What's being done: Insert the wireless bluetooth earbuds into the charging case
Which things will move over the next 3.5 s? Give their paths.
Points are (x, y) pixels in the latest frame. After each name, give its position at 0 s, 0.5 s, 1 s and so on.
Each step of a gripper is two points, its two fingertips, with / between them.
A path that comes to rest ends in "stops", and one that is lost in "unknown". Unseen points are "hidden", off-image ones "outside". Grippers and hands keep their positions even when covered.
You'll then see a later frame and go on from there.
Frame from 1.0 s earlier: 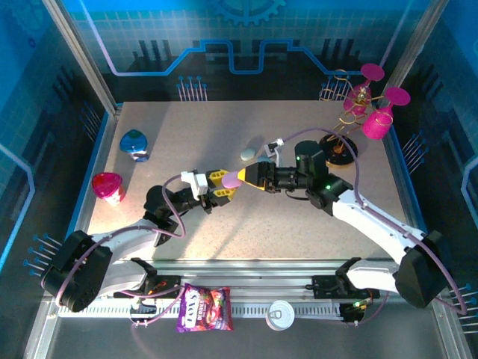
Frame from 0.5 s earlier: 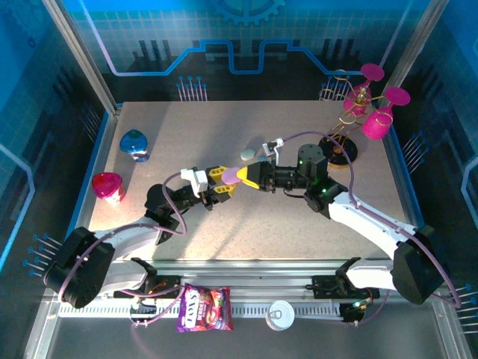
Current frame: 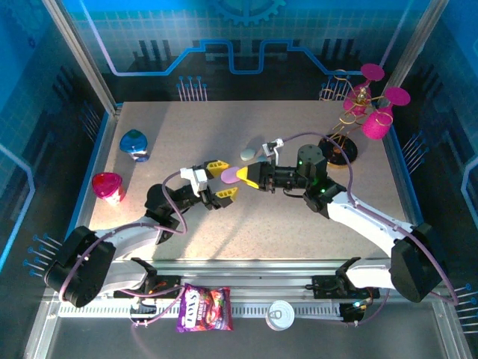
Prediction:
pink oval earbud charging case: (232, 175) (250, 177) (264, 194) stops
robot's left gripper: (230, 166)/(238, 187) (224, 172)/(237, 198) (228, 190)/(240, 215) (228, 190)/(240, 214) (212, 175)/(231, 195) (171, 169)/(196, 176) (157, 168)/(182, 169) (158, 167)/(182, 168)
robot's right gripper: (239, 175)/(240, 176) (257, 178)/(258, 179) (268, 193)/(270, 195) (266, 193)/(275, 197) (278, 181)/(300, 186) (307, 177)/(334, 174) (309, 174)/(334, 170) (312, 168)/(338, 166)

